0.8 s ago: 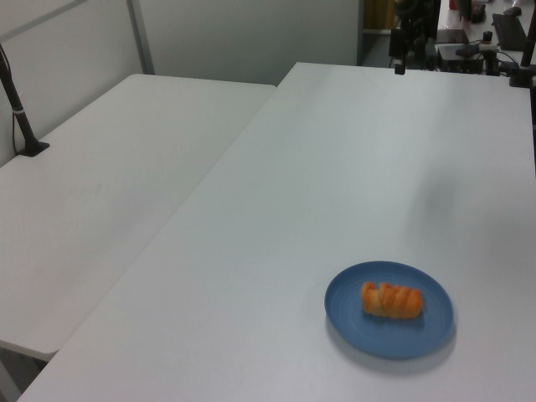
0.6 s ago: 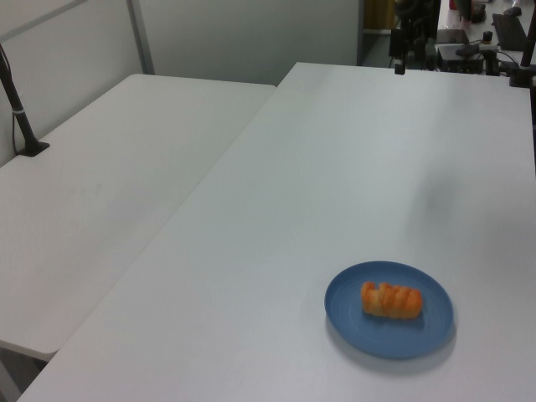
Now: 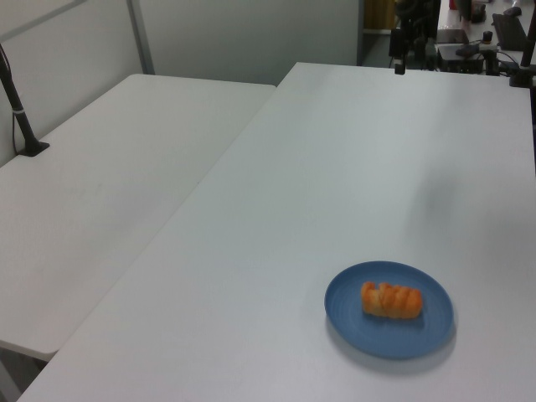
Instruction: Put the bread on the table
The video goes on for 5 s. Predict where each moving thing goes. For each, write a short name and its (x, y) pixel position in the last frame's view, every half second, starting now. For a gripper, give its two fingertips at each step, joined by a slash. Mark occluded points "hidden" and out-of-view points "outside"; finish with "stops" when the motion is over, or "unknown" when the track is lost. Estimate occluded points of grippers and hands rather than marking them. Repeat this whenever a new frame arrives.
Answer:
golden bread roll: (391, 301) (391, 301) (391, 301) (391, 301) (391, 301) (391, 301) (391, 301) (390, 299) (384, 270) (383, 181) (397, 115)
gripper: (418, 61)/(400, 74) (418, 60)/(400, 74) (419, 60)/(400, 73) (407, 73)/(392, 88) (406, 143)/(397, 165) (402, 222)/(393, 248) (405, 272)/(397, 302) (398, 296)/(394, 313) (390, 284)/(388, 290) (385, 176)/(384, 181) (401, 110)/(401, 113)

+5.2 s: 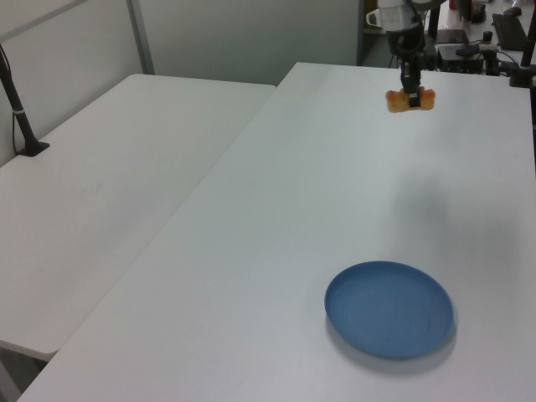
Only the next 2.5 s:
golden bread roll: (410, 100) (411, 127) (408, 156) (407, 163) stops
gripper: (417, 103)/(416, 106) (415, 133)/(415, 135) (412, 158)/(412, 162) (412, 163)/(411, 175) (413, 157)/(410, 177) (402, 127)/(393, 146)

